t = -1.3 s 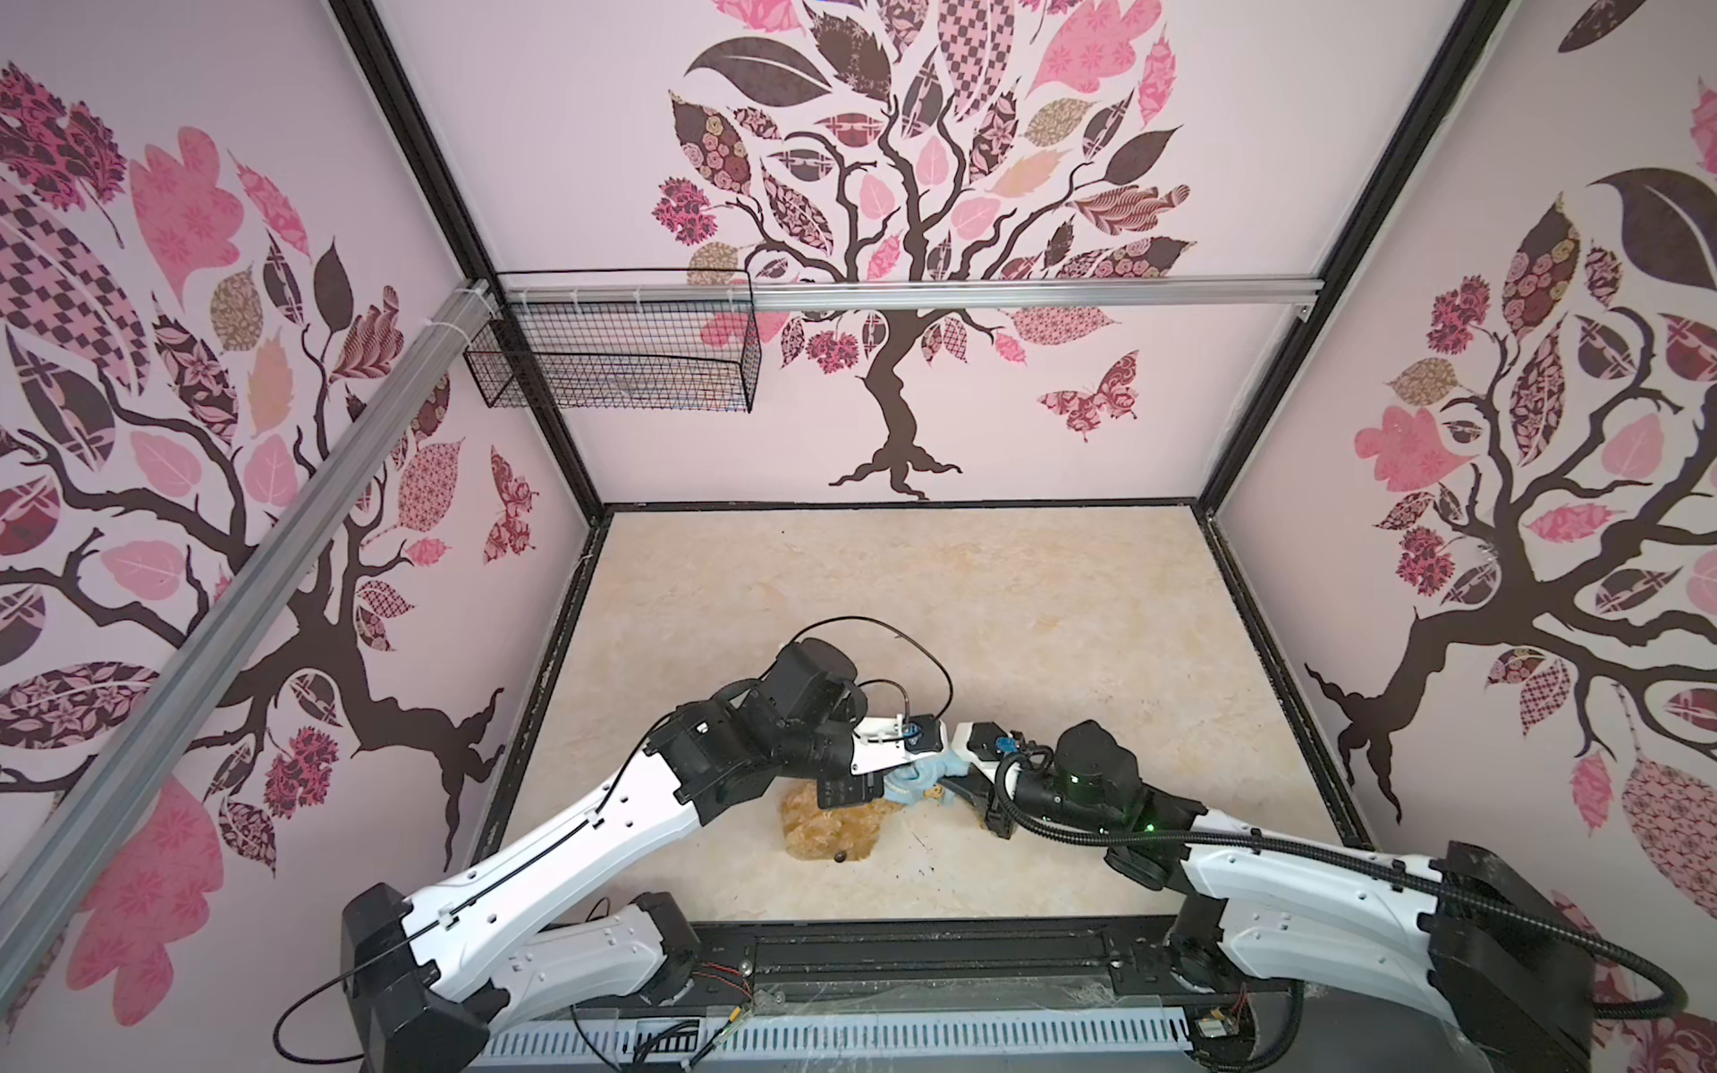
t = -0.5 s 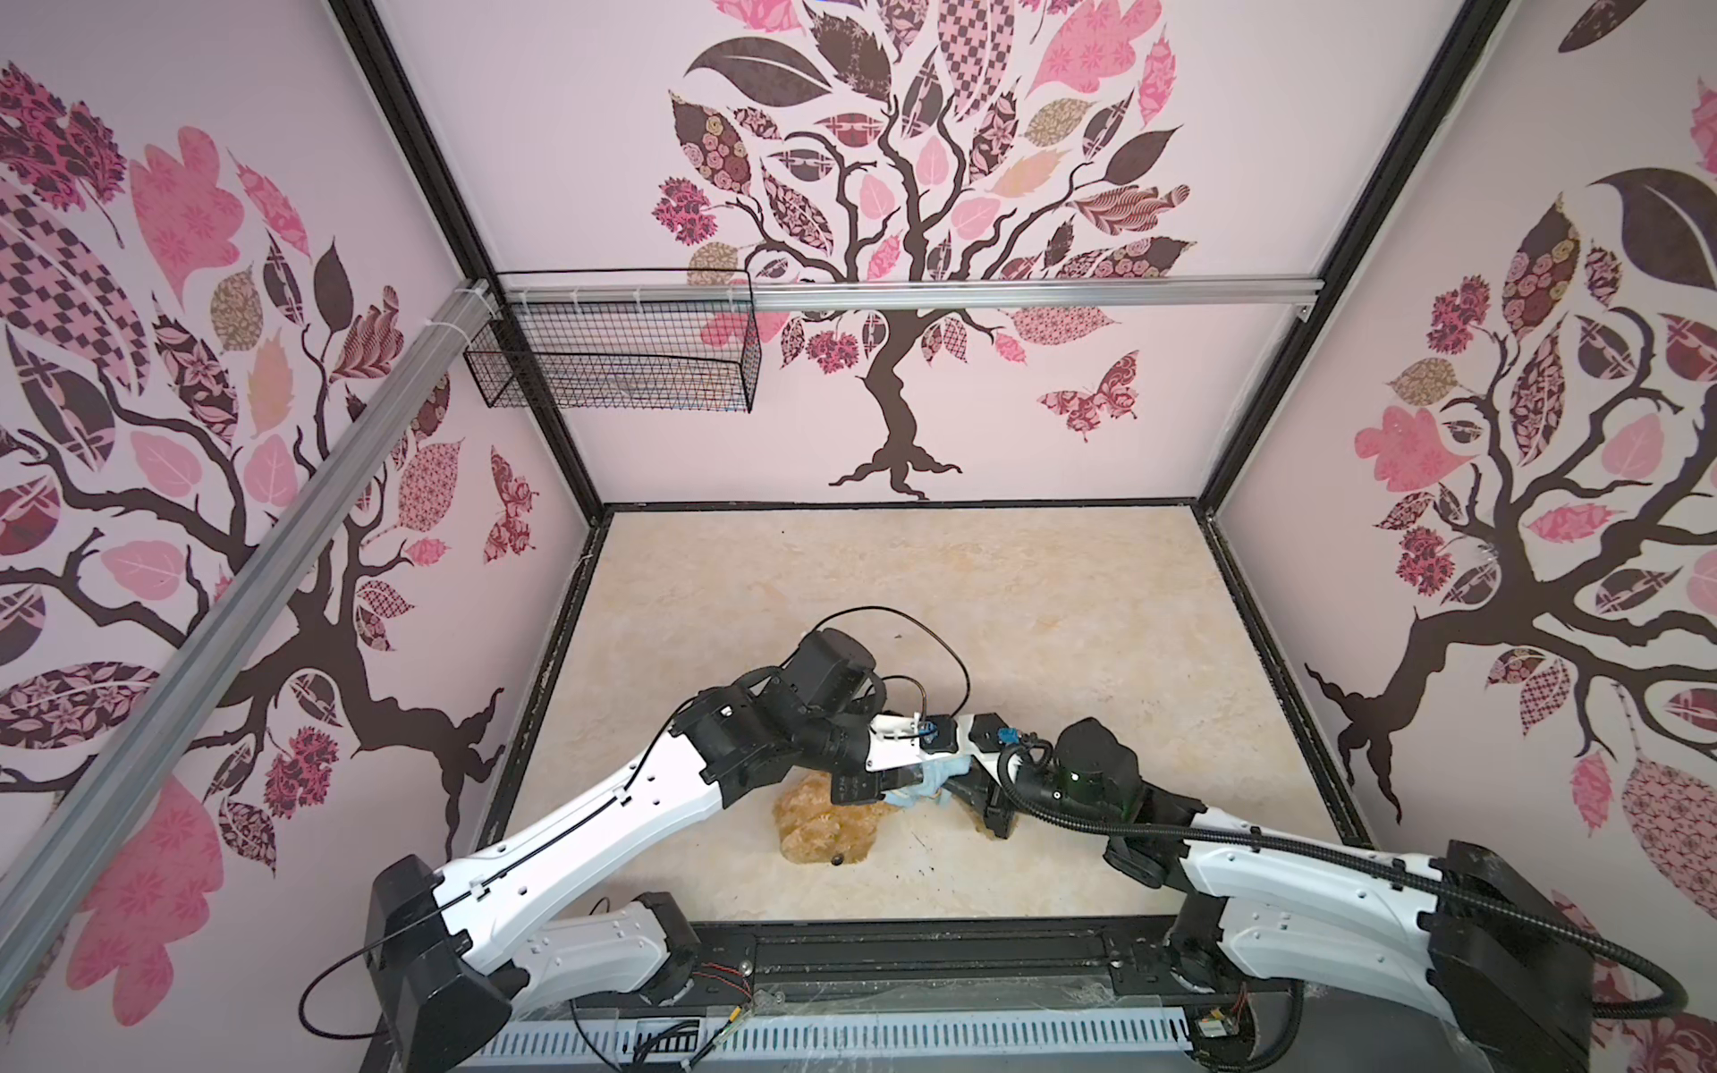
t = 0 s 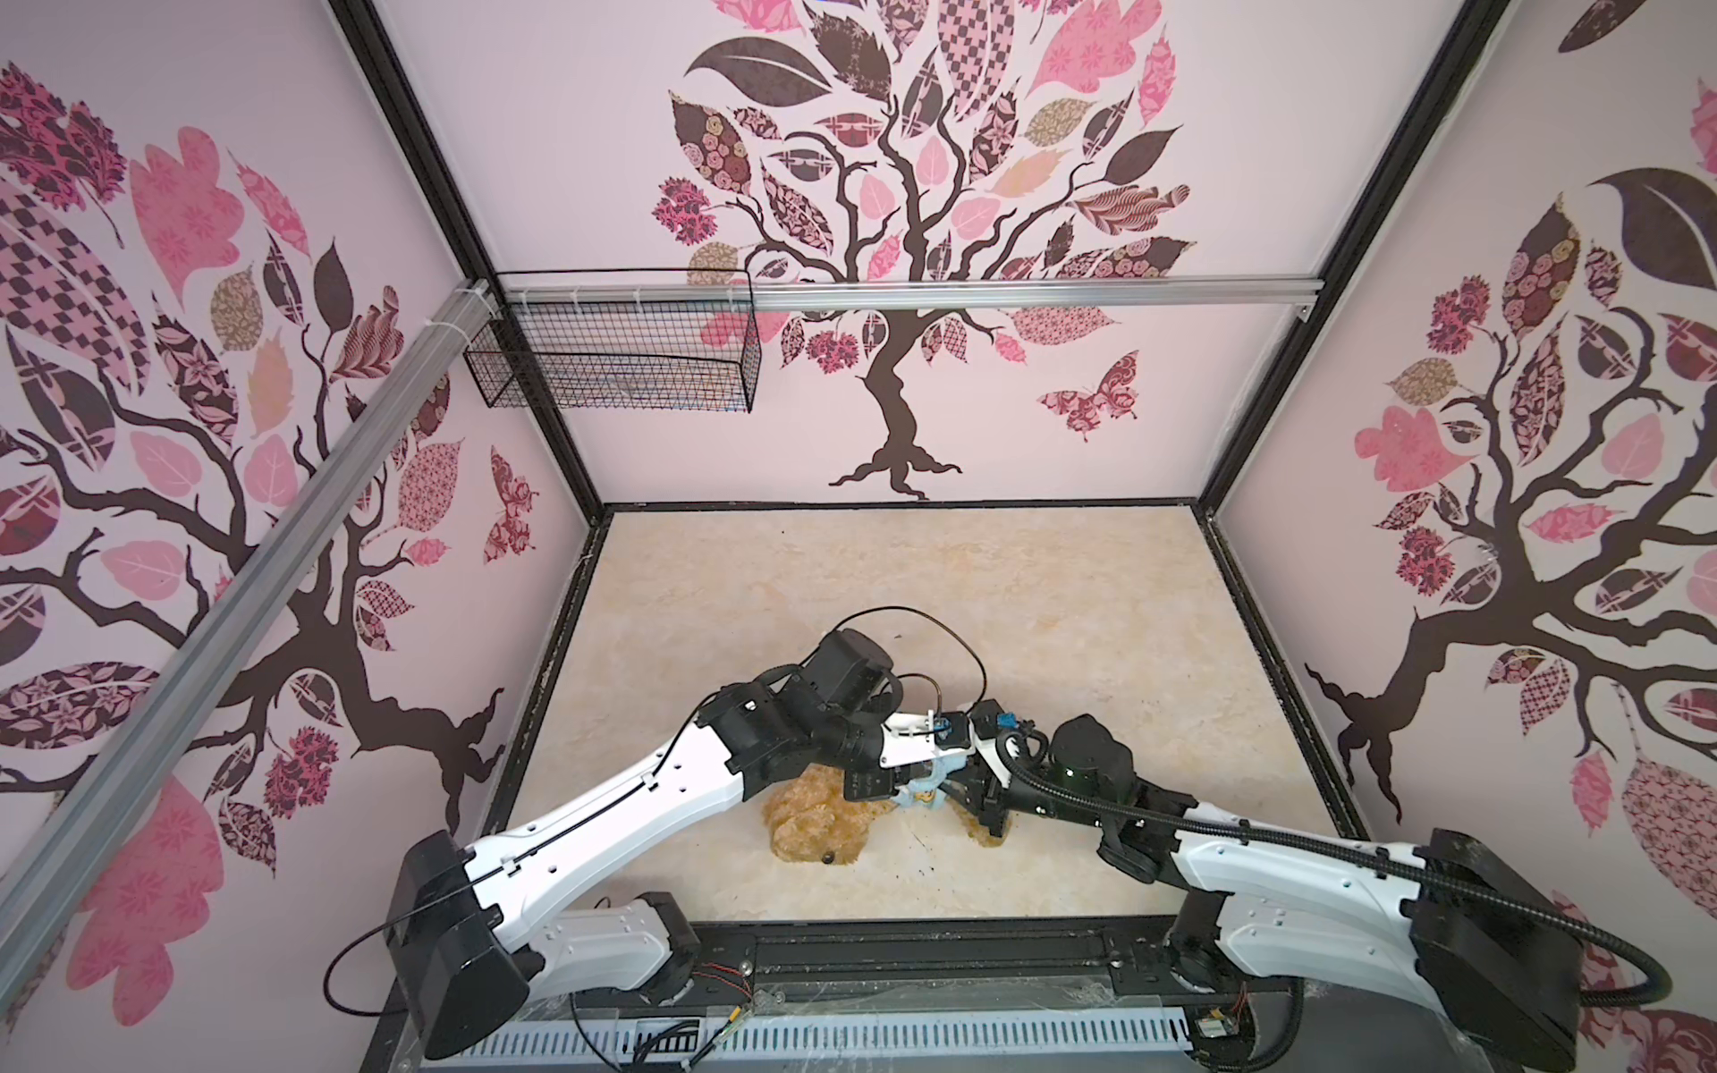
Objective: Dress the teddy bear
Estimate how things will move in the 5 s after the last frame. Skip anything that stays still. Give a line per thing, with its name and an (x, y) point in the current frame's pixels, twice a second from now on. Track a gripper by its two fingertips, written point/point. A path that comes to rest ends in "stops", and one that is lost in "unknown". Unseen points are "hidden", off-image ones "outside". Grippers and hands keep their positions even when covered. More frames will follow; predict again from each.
brown teddy bear: (883, 794) (882, 792) (881, 790) (880, 788) (878, 785) (876, 782) (878, 777) (872, 783) (882, 775) (893, 763) (893, 758)
light blue shirt: (918, 767) (913, 762) (908, 758) (904, 754) (904, 755) (904, 756) (903, 750) (903, 748) (910, 740) (917, 731) (921, 726)
robot's left gripper: (928, 752)/(928, 771) (915, 726)/(916, 730) (901, 719)/(902, 722) (906, 749)/(907, 752) (901, 749)/(901, 752) (896, 741)/(896, 743) (888, 738)/(888, 741) (898, 748)/(898, 751) (896, 735)/(897, 739) (875, 712)/(889, 749) (911, 708)/(923, 739)
robot's right gripper: (919, 774)/(923, 762) (928, 742)/(932, 731) (934, 744)/(938, 732) (915, 773)/(928, 727) (927, 781)/(944, 720) (925, 732)/(927, 729) (937, 759)/(951, 732) (908, 786)/(928, 724) (918, 752)/(921, 745) stops

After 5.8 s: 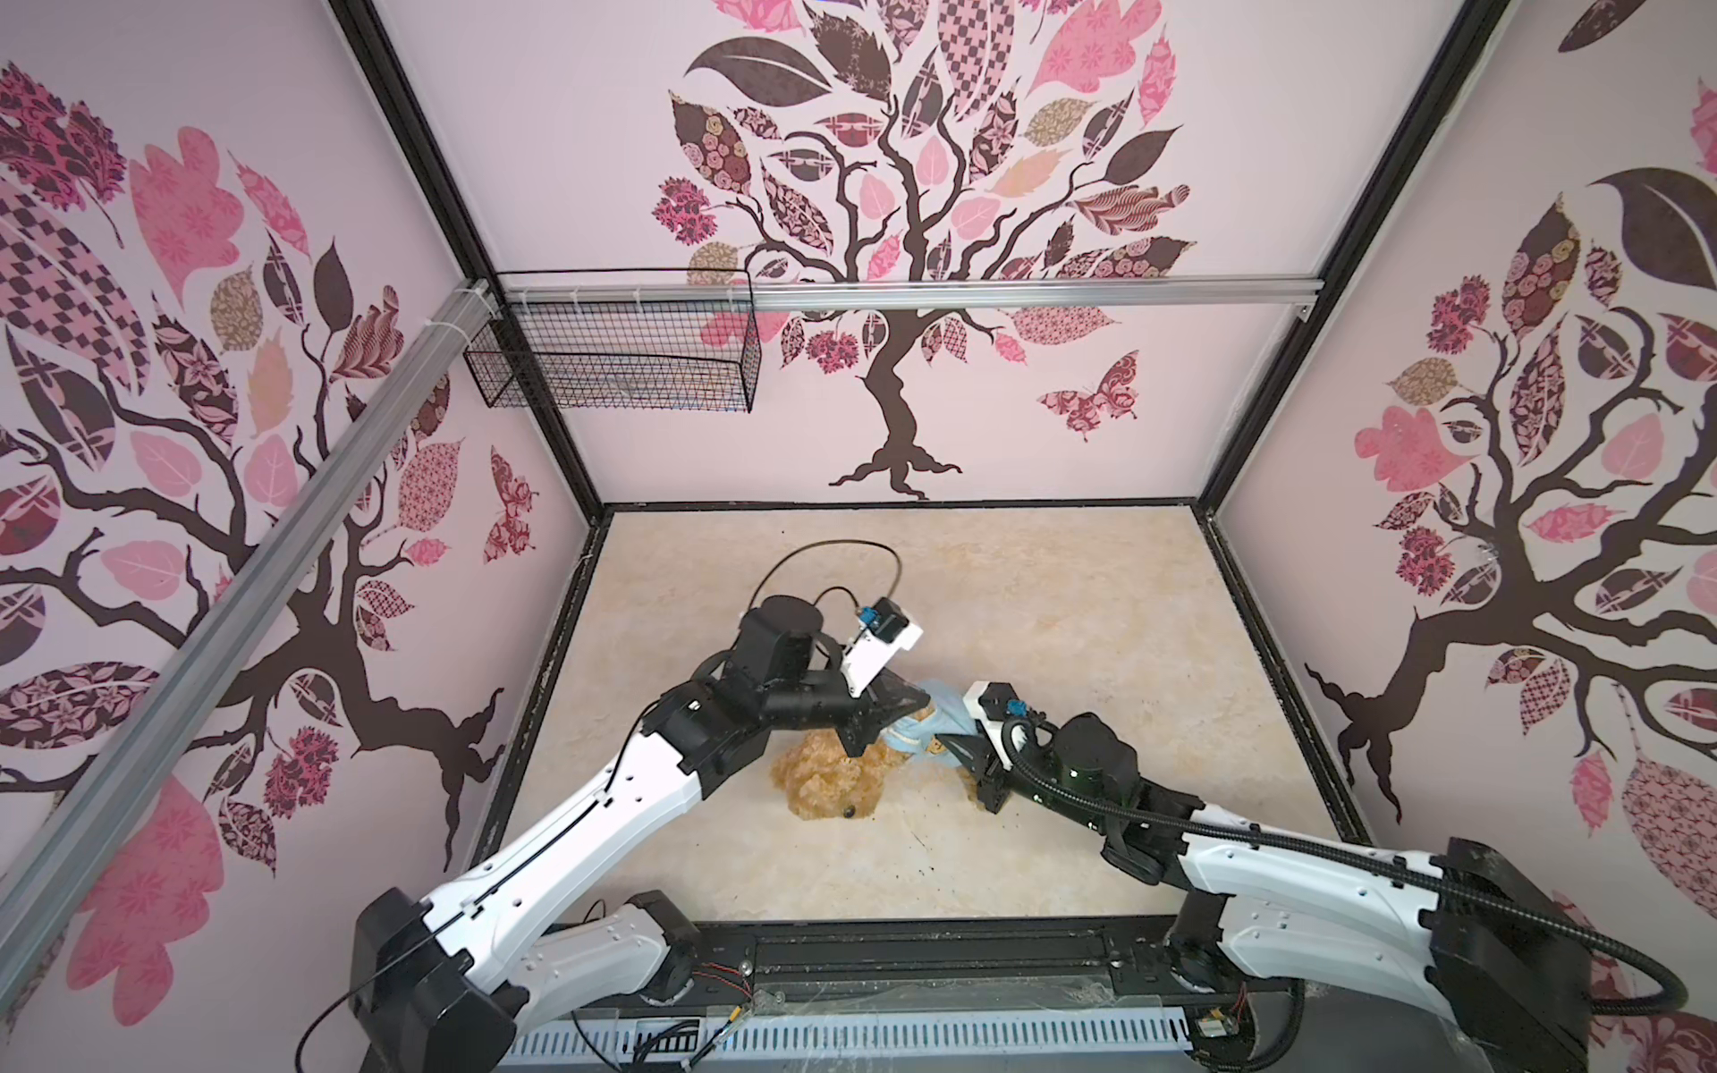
robot's left gripper: (925, 696)/(925, 698) (899, 693)/(900, 694) (884, 735)/(891, 760) (925, 710)/(932, 742) (929, 734)/(932, 755) (919, 693)/(919, 695) (911, 689)/(912, 690) (921, 704)/(922, 705) stops
robot's right gripper: (937, 732)/(942, 726) (939, 725)/(944, 720) (935, 747)/(939, 741) (934, 754)/(938, 747) (934, 755)/(938, 749) (937, 734)/(943, 728) (939, 734)/(971, 700) (922, 741)/(958, 689) (921, 748)/(946, 700) (903, 737)/(919, 710) (905, 743)/(923, 719)

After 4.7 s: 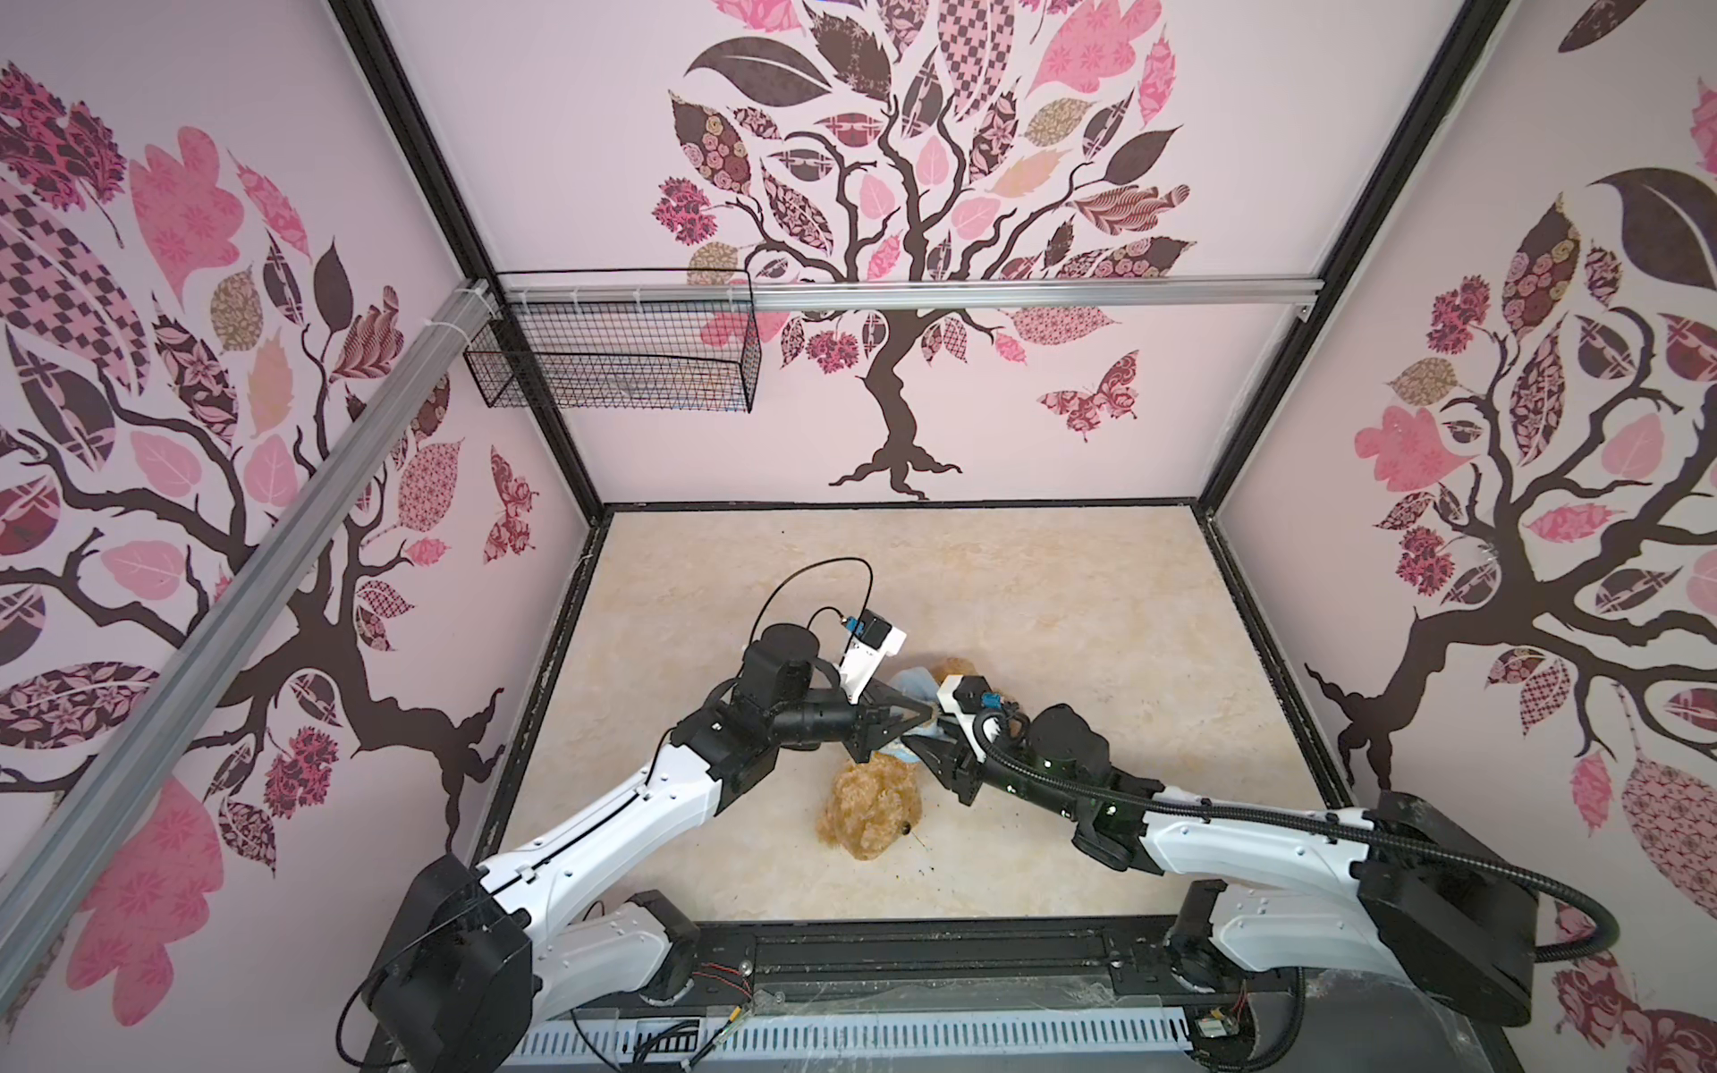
brown teddy bear: (907, 751) (931, 767) (936, 781) (939, 789) (939, 789) (944, 781) (947, 768) (949, 764) (939, 738) (915, 724) (908, 741)
light blue shirt: (912, 716) (915, 735) (915, 759) (918, 770) (918, 770) (928, 762) (931, 752) (937, 743) (931, 716) (908, 701) (913, 720)
robot's left gripper: (929, 711)/(931, 712) (928, 707)/(929, 708) (929, 713)/(930, 714) (922, 721)/(936, 738) (930, 724)/(938, 733) (946, 724)/(947, 725) (942, 705)/(943, 706) (944, 709)/(945, 710) (931, 682)/(932, 683) (902, 621)/(904, 623) (976, 751)/(990, 786)
robot's right gripper: (903, 737)/(919, 714) (906, 745)/(924, 720) (914, 753)/(923, 737) (915, 760)/(920, 750) (915, 761)/(920, 751) (924, 763)/(947, 721) (927, 759)/(954, 718) (1011, 681)/(1044, 667) (994, 673)/(1022, 665) (1008, 656)/(1045, 648) (1041, 645)/(1083, 642)

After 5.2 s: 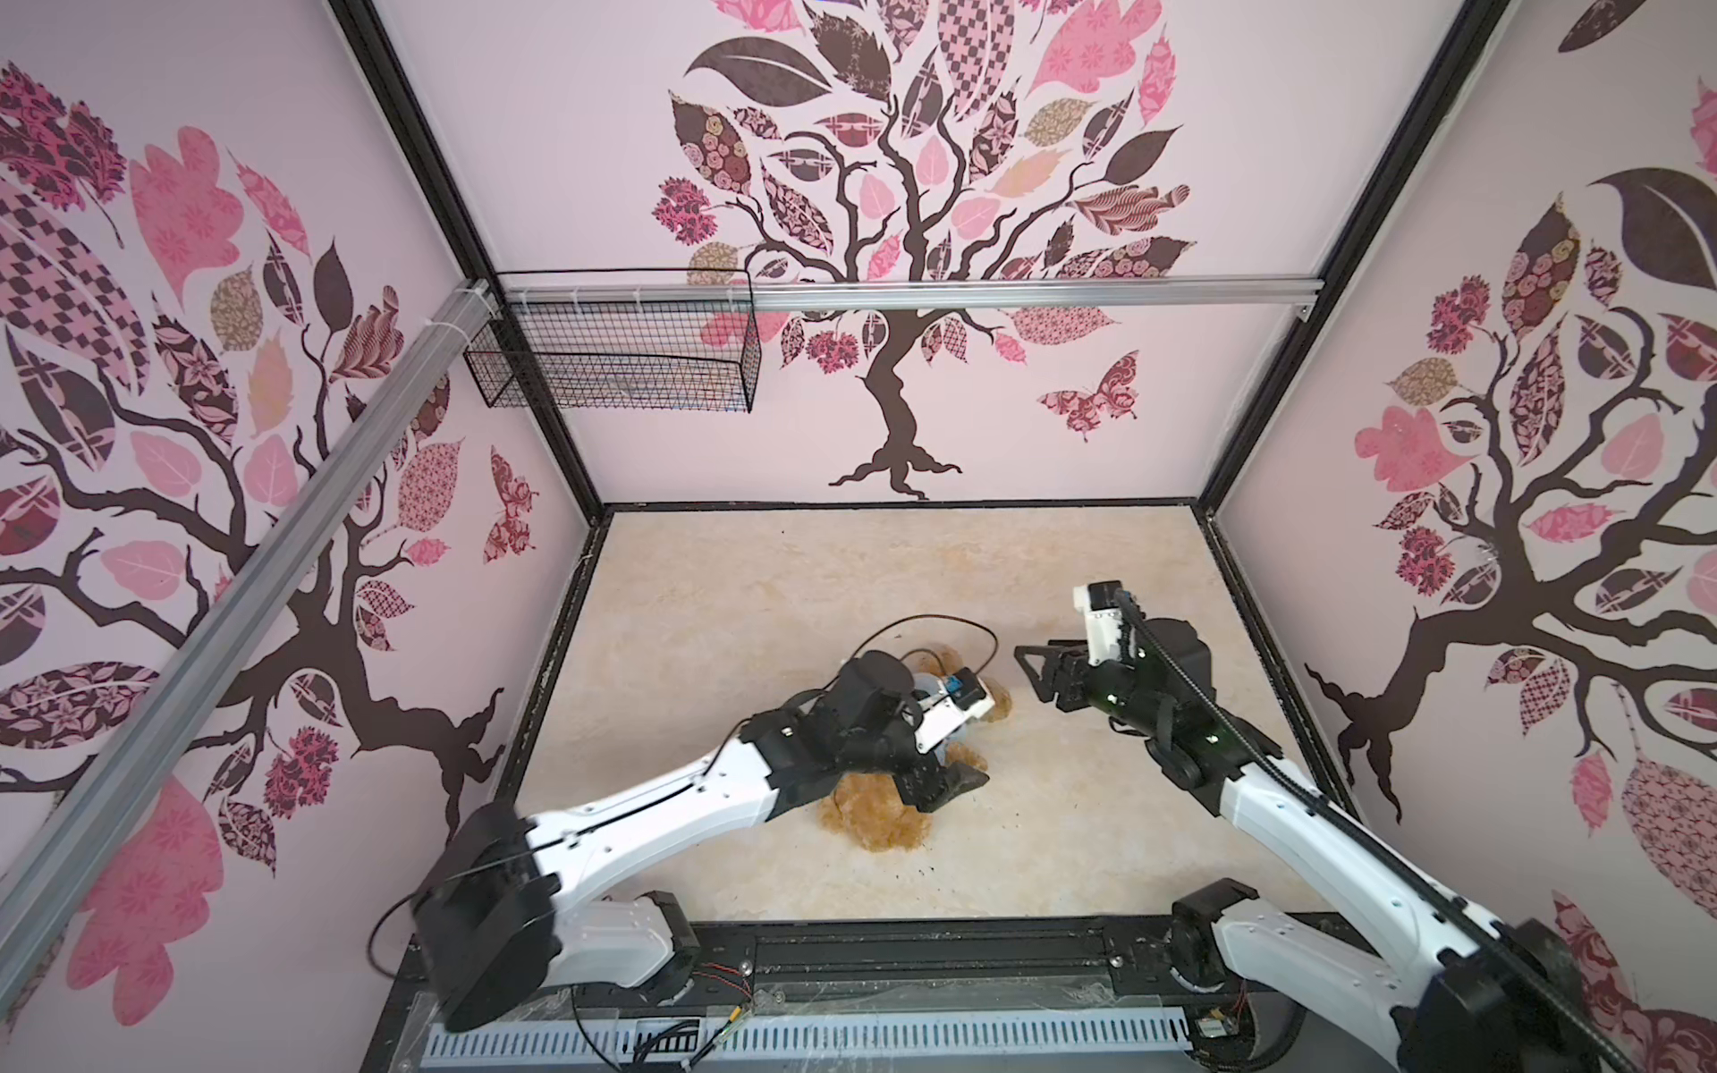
robot's left gripper: (958, 727)/(983, 777) (868, 725)/(906, 732) (906, 749)/(921, 748) (906, 753)/(907, 753) (903, 759)/(904, 760) (889, 762)/(890, 763) (872, 766)/(873, 767) (908, 798)/(926, 810) (930, 779)/(943, 786) (894, 767)/(895, 768) (889, 782)/(902, 786)
robot's right gripper: (1012, 653)/(1043, 648) (931, 735)/(940, 730) (947, 780)/(953, 778) (950, 775)/(962, 769) (968, 717)/(984, 714) (969, 719)/(970, 719) (973, 716)/(974, 716) (979, 718)/(980, 718) stops

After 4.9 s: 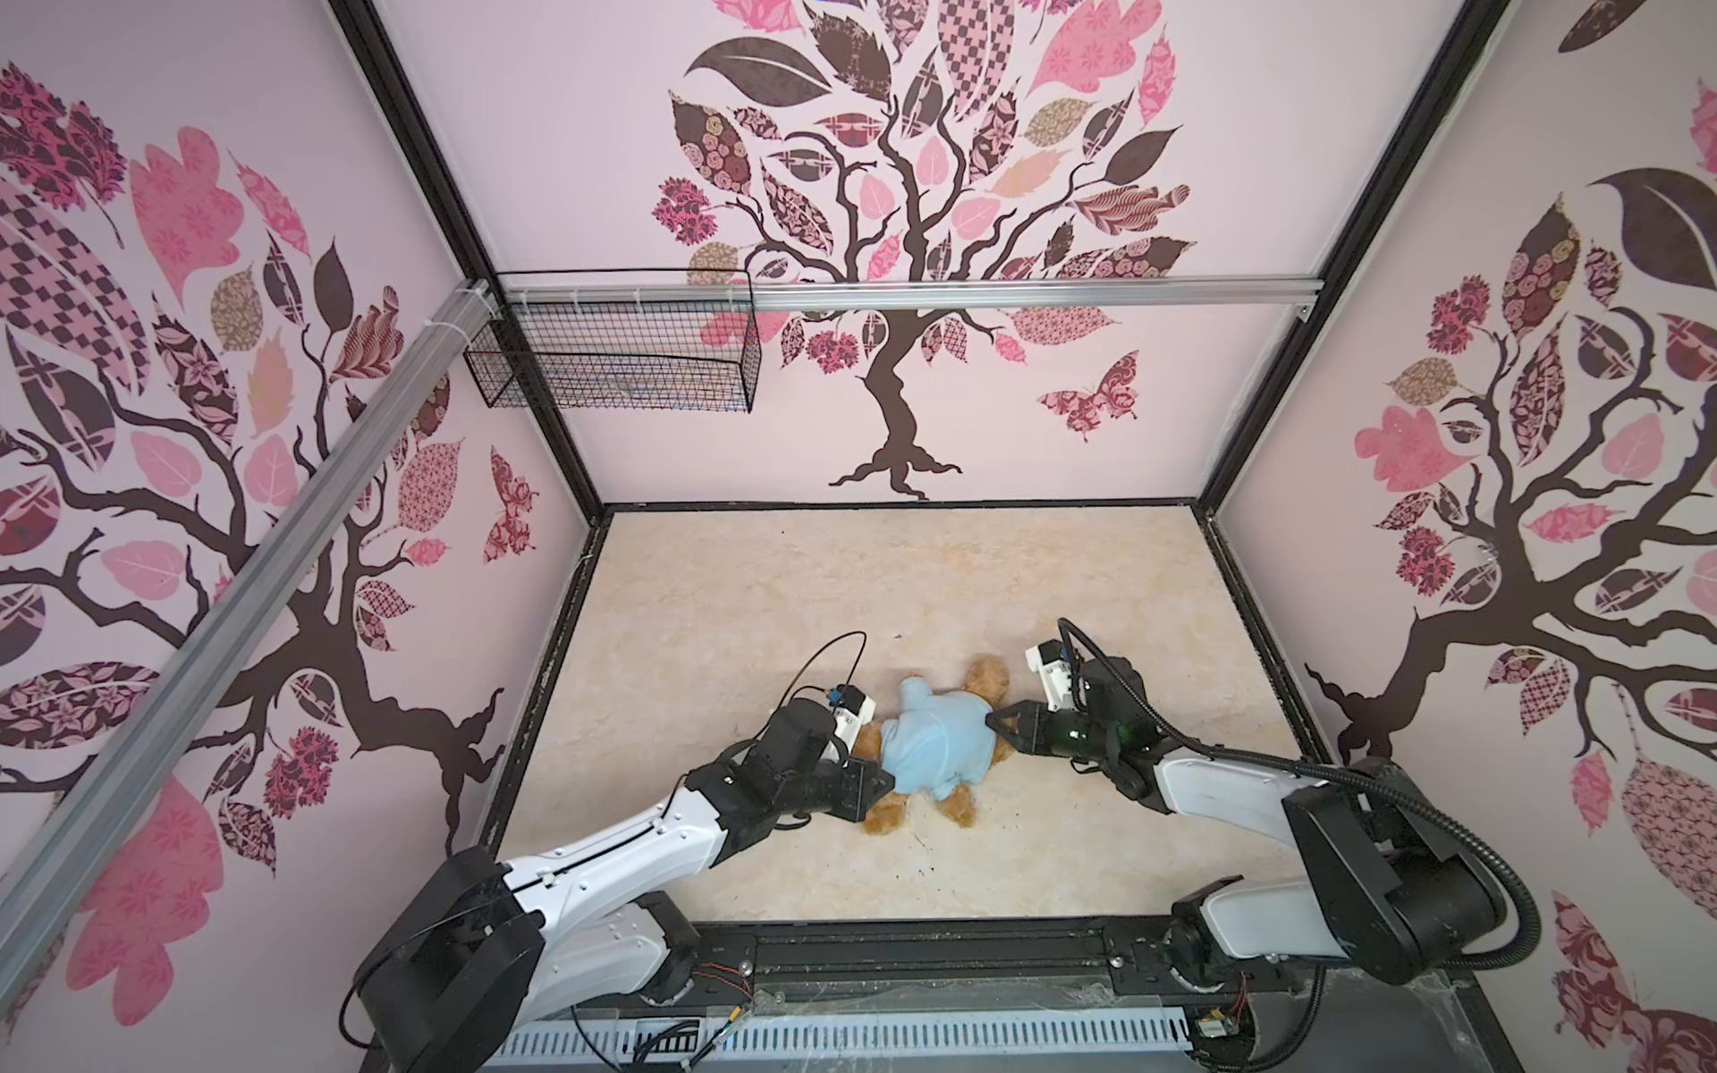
robot's left gripper: (890, 784)/(892, 785) (850, 747)/(884, 763) (813, 737)/(856, 743) (824, 715)/(865, 735) (867, 706)/(896, 775) (843, 676)/(871, 733) (872, 708)/(873, 710) (880, 749)/(882, 750) (878, 724)/(880, 723) stops
robot's right gripper: (987, 718)/(992, 719) (986, 699)/(1003, 697) (954, 796)/(985, 779) (950, 801)/(951, 800) (931, 732)/(932, 732) (928, 740)/(928, 740) (935, 743)/(936, 743) (942, 732)/(944, 732) (932, 660)/(944, 662) (957, 751)/(974, 743) (962, 740)/(963, 739)

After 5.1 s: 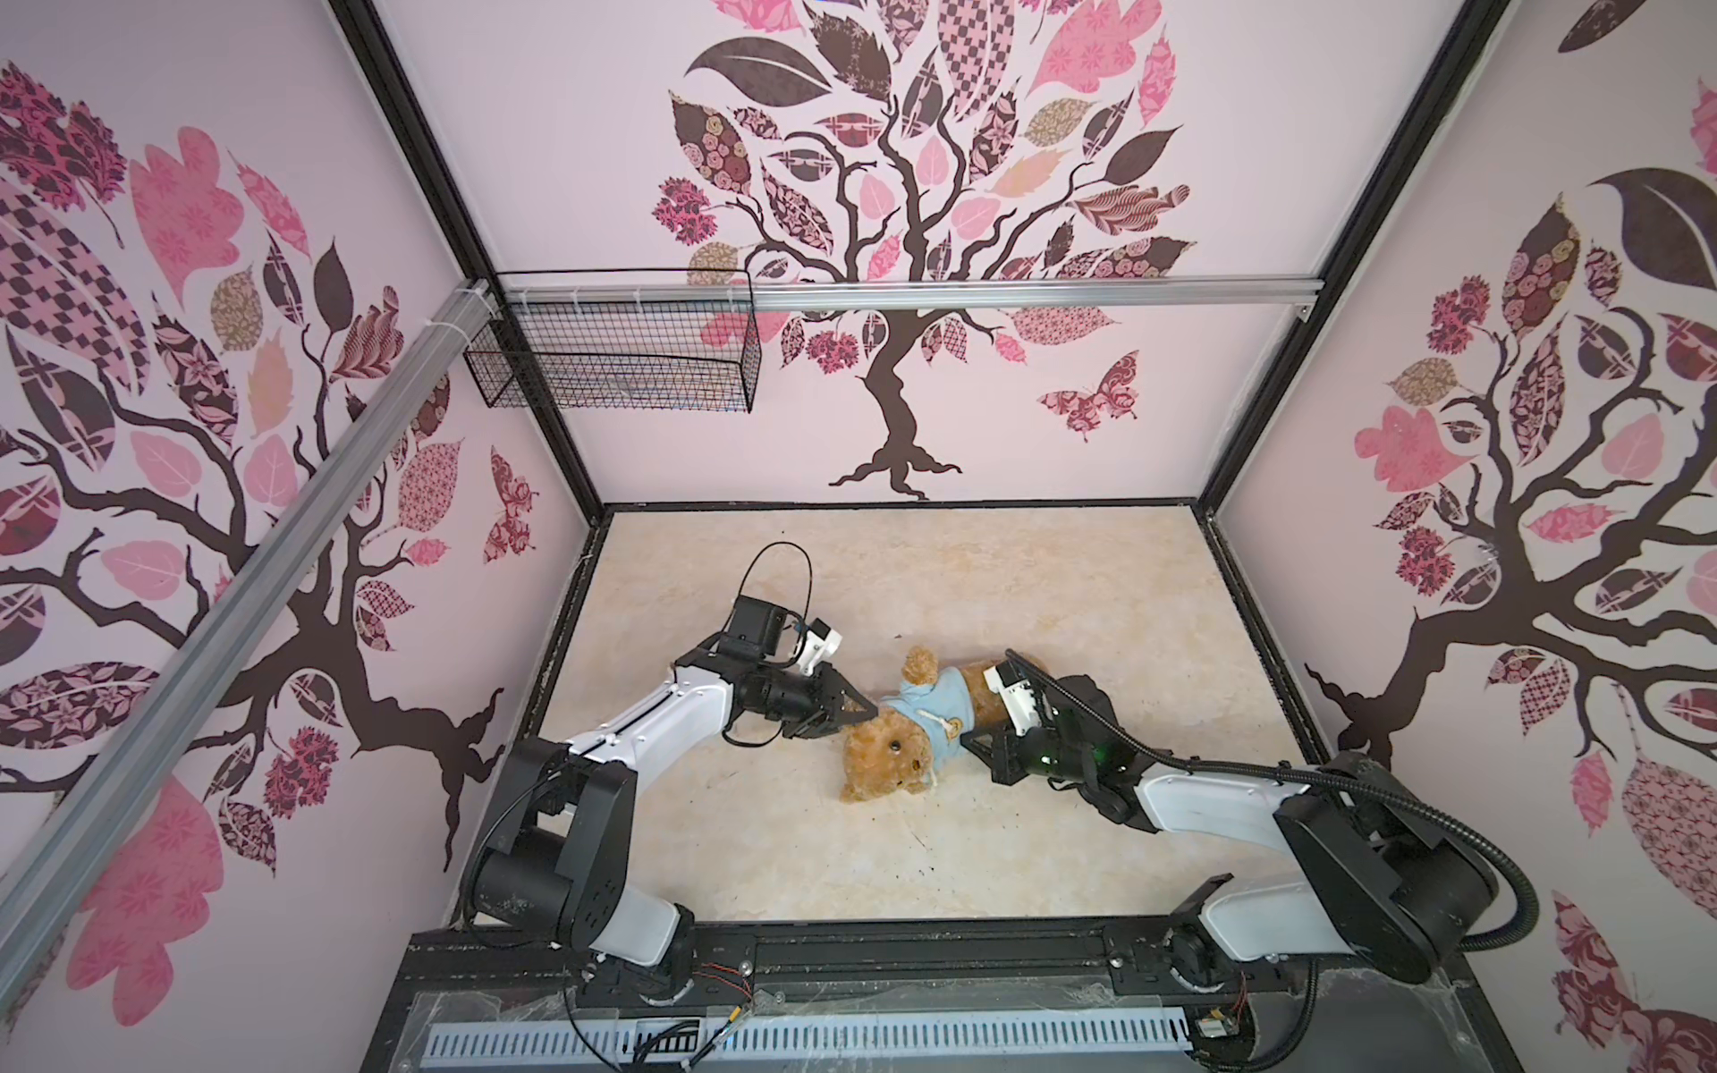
brown teddy bear: (934, 724) (939, 725) (939, 730) (942, 735) (951, 730) (955, 730) (932, 742) (895, 747) (911, 747) (915, 751) (904, 738)
light blue shirt: (934, 711) (939, 727) (936, 730) (940, 735) (955, 730) (958, 730) (934, 744) (896, 750) (908, 746) (909, 745) (899, 730)
robot's left gripper: (865, 718)/(875, 712) (855, 662)/(891, 704) (892, 674)/(902, 725) (898, 699)/(898, 725) (898, 700)/(895, 726) (928, 627)/(939, 670) (846, 649)/(885, 663) (773, 730)/(817, 716) (818, 746)/(847, 722) (871, 666)/(901, 651) (769, 596)/(814, 588)
robot's right gripper: (961, 741)/(962, 740) (958, 730)/(959, 730) (954, 739)/(955, 739) (968, 733)/(969, 733) (1000, 737)/(1002, 738) (1009, 722)/(1025, 723) (957, 790)/(971, 788) (925, 745)/(940, 738) (928, 727)/(943, 725) (942, 744)/(959, 745) (974, 676)/(1008, 669)

